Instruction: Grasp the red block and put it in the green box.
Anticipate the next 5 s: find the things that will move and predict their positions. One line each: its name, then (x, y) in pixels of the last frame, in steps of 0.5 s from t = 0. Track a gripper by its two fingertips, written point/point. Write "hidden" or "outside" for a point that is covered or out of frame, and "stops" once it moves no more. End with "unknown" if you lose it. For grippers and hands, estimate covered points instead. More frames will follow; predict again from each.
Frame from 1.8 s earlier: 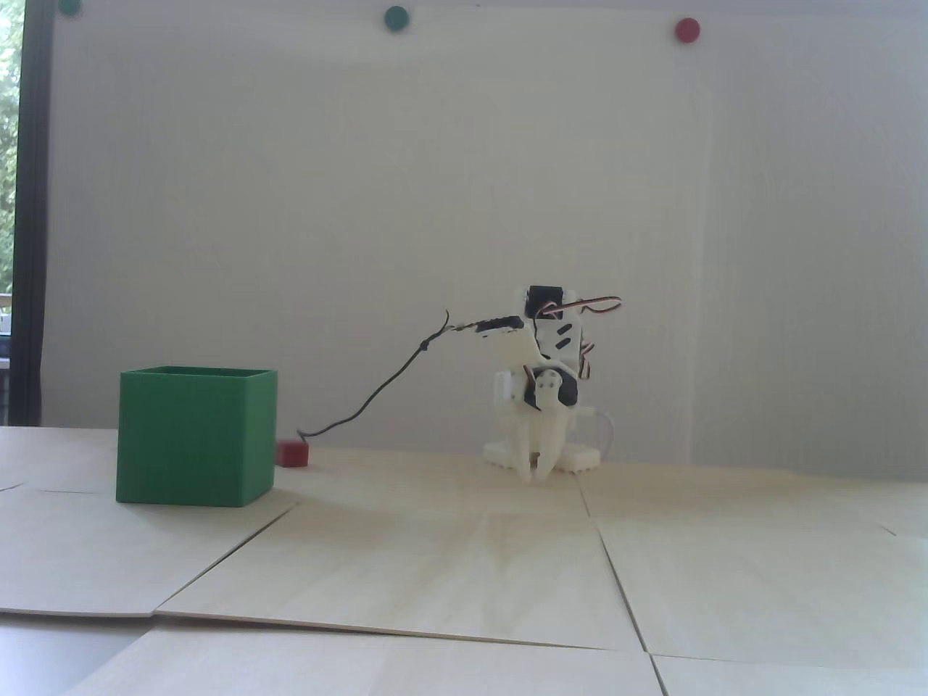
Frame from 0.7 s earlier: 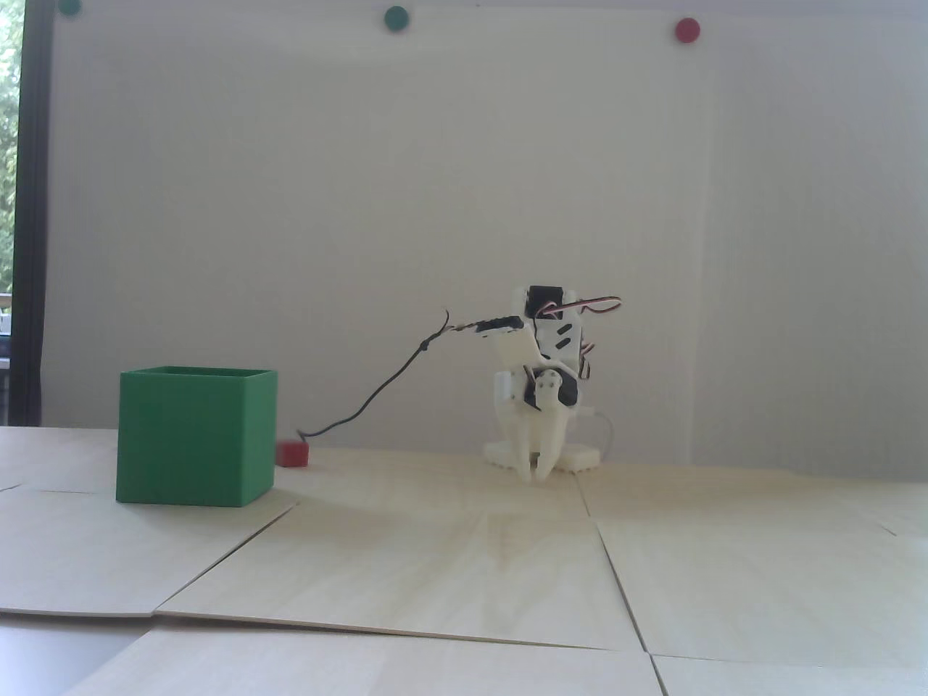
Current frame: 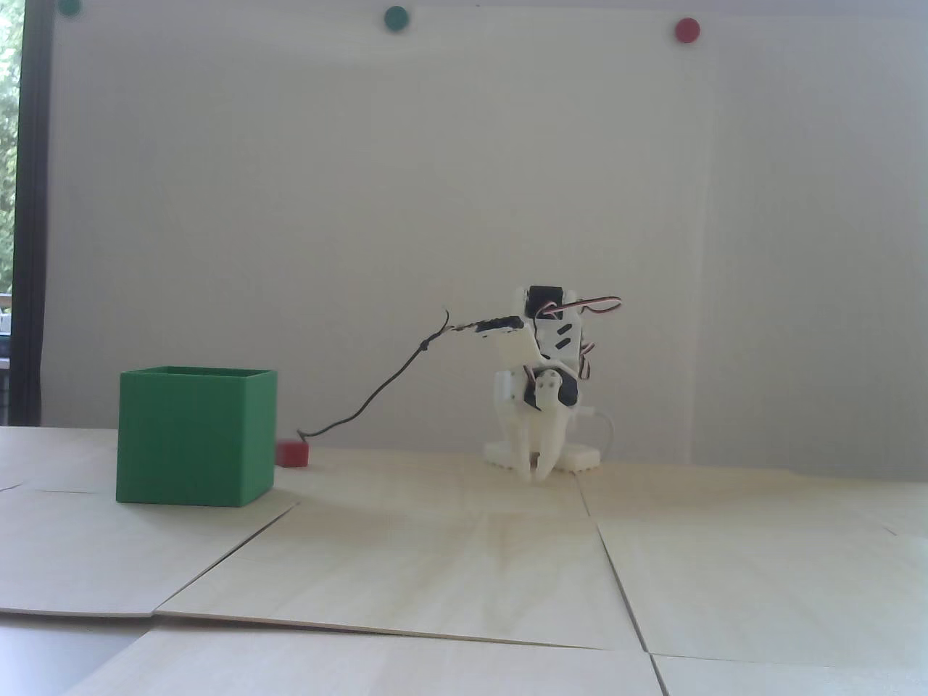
gripper: (528, 470)/(529, 470) (528, 470)/(529, 470) (528, 470)/(529, 470) (528, 470)/(529, 470) (529, 470)/(529, 470) (528, 469)/(528, 469) (424, 401)/(429, 400) (317, 395)/(319, 393) (252, 382)/(249, 379) (240, 377)/(240, 377) (240, 378)/(246, 381)

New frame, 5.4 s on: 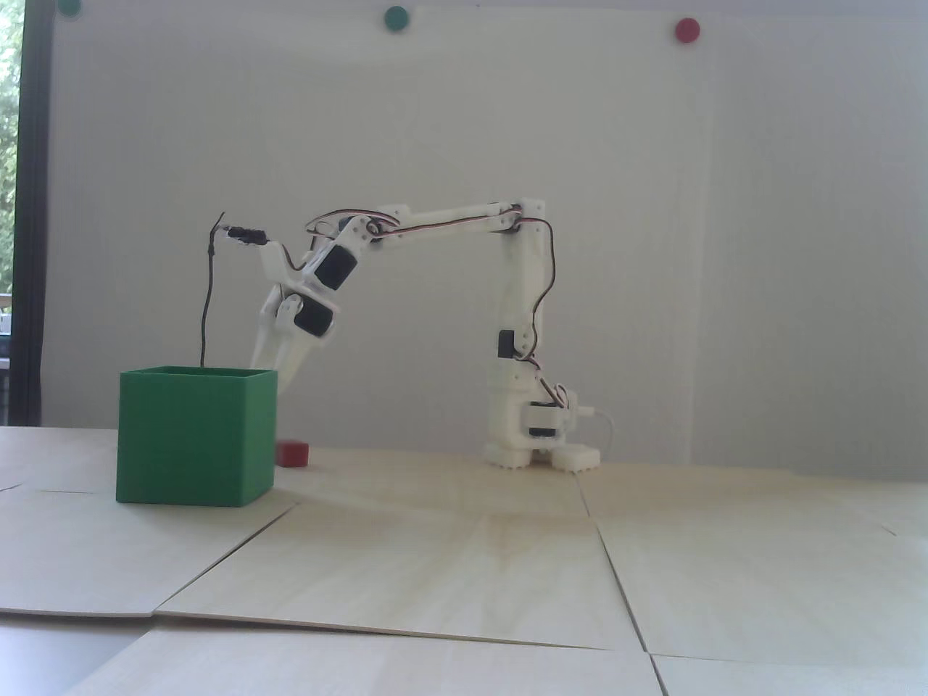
gripper: (243, 379)/(248, 382) (249, 391)/(255, 395) (296, 406)/(302, 409) (290, 398)/(296, 401) (273, 390)/(276, 392) (273, 408)/(277, 410) (237, 404)/(238, 406) (251, 411)/(254, 413) (273, 416)/(280, 420) (276, 415)/(281, 420) (266, 407)/(269, 411)

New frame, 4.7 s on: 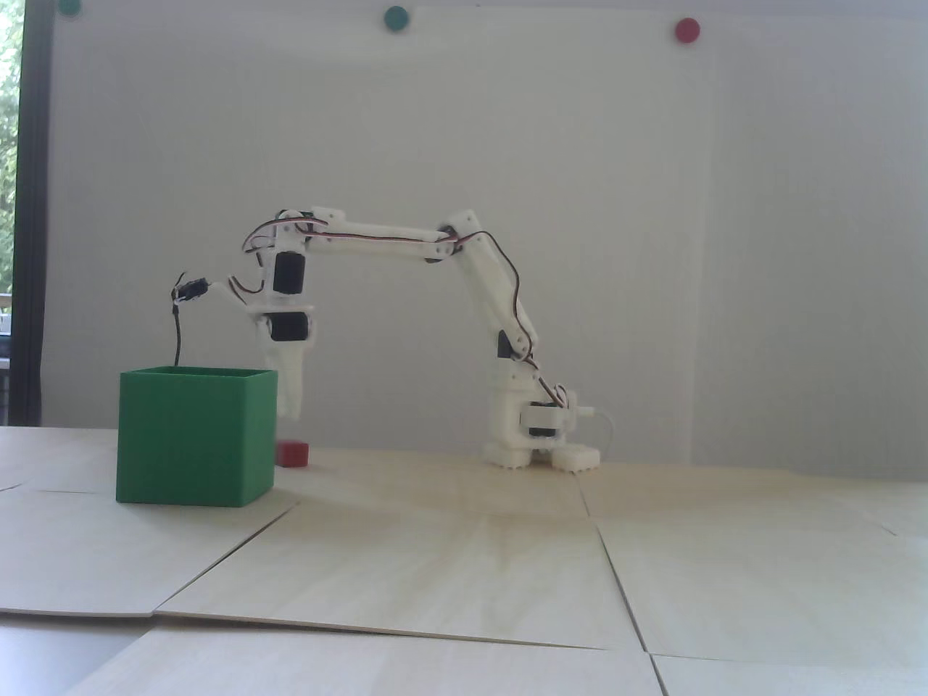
gripper: (274, 414)/(279, 418) (266, 407)/(268, 411) (266, 407)/(268, 411) (273, 432)/(275, 437) (275, 439)/(278, 444) (282, 459)/(286, 465) (288, 465)/(296, 471) (281, 465)/(287, 470) (275, 463)/(275, 463) (256, 447)/(258, 448) (273, 460)/(276, 463)

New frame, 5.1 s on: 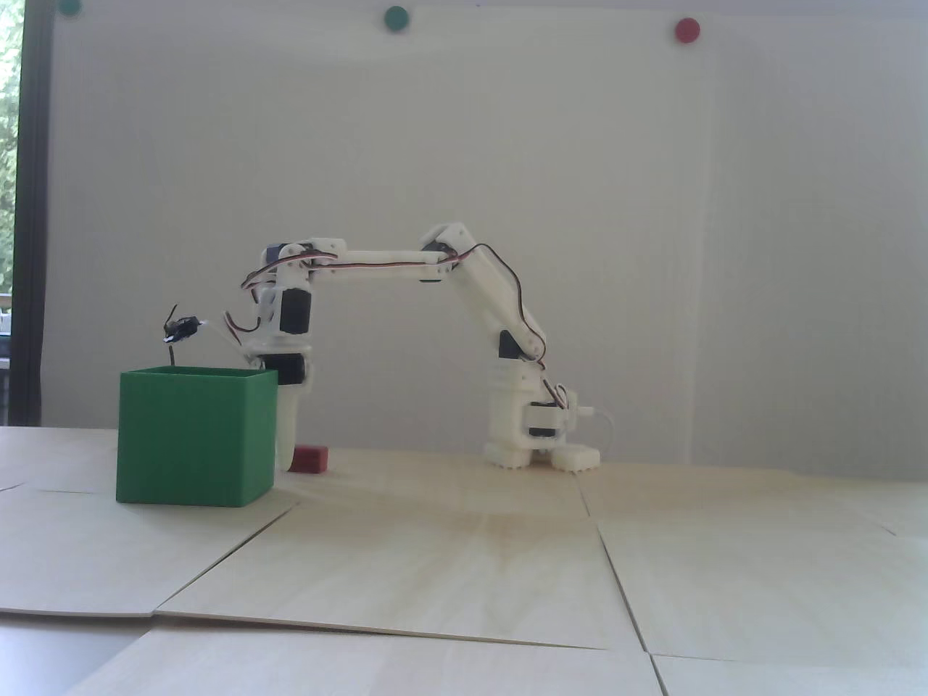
gripper: (275, 461)/(276, 464) (277, 462)/(278, 465) (285, 463)/(287, 466) (280, 461)/(282, 464) (262, 451)/(260, 454) (261, 450)/(258, 453) (262, 451)/(257, 453) (257, 433)/(252, 435) (273, 424)/(269, 425) (273, 410)/(270, 411) (296, 408)/(294, 409)

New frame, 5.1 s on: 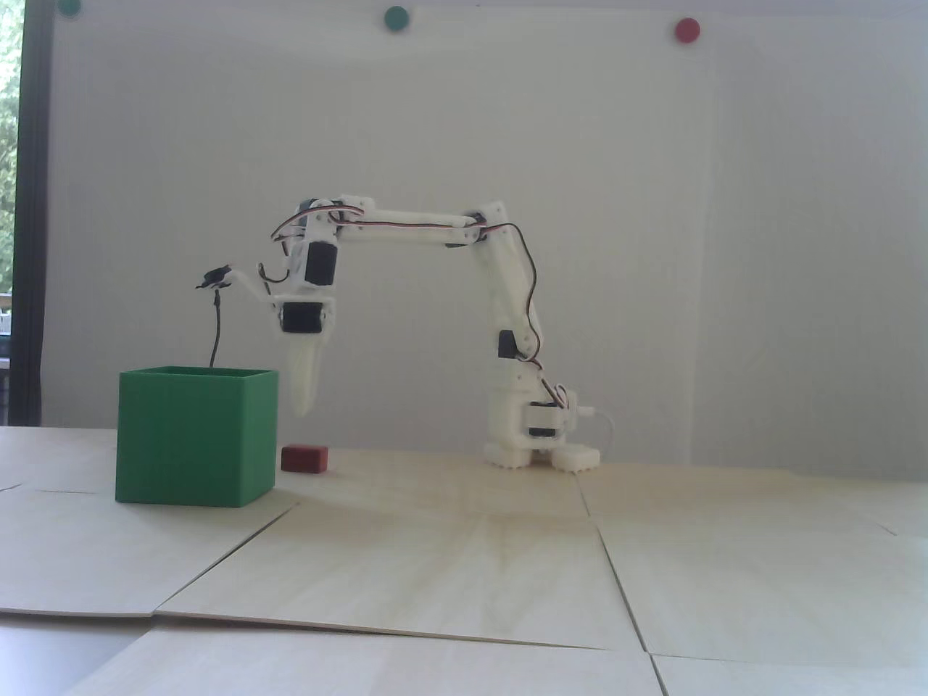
gripper: (297, 408)/(294, 409) (328, 439)/(327, 441) (308, 427)/(305, 428) (299, 422)/(295, 423) (303, 435)/(299, 437) (310, 446)/(306, 449) (307, 445)/(302, 447) (300, 440)/(294, 442) (305, 438)/(297, 440) (306, 438)/(299, 440) (313, 443)/(307, 445)

